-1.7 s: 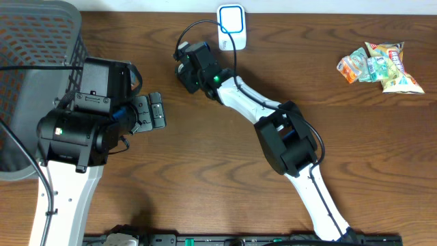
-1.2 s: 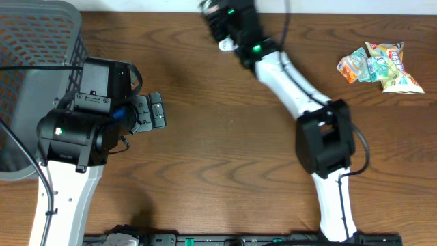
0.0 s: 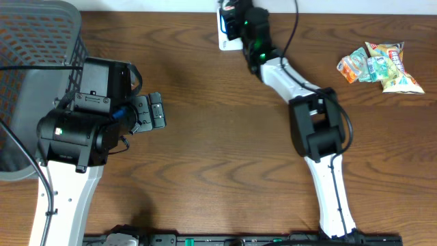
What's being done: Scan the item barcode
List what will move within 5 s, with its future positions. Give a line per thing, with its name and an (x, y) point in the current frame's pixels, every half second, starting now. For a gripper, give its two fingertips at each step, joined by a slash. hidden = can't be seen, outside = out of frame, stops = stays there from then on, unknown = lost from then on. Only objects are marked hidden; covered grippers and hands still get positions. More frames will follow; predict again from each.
robot's right gripper: (226, 8)/(240, 3) outside (368, 35)/(395, 36) (363, 39)/(401, 41) (335, 41)/(377, 43) (315, 99)/(356, 94) (310, 148)/(348, 145) (309, 154)/(347, 151) (309, 158)/(347, 155) (315, 160)/(355, 155) (324, 162)/(367, 156)

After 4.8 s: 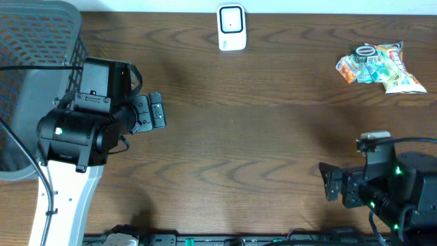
robot's right gripper: (321, 164)/(363, 158) (321, 161)/(364, 154) (310, 152)/(350, 143) (305, 149)/(343, 139) (302, 146)/(339, 137) (301, 144)/(338, 135) (303, 143)/(339, 137) (306, 142)/(342, 137) stops

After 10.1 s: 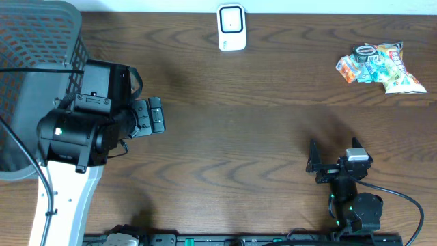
robot's left gripper: (116, 120)/(157, 114) (115, 128)/(155, 122) (125, 127)/(163, 131) (117, 150)/(156, 154) (119, 148)/(157, 152) (123, 139)/(160, 144) (125, 132)/(160, 138) (126, 133)/(161, 138) (128, 138)/(162, 142) stops

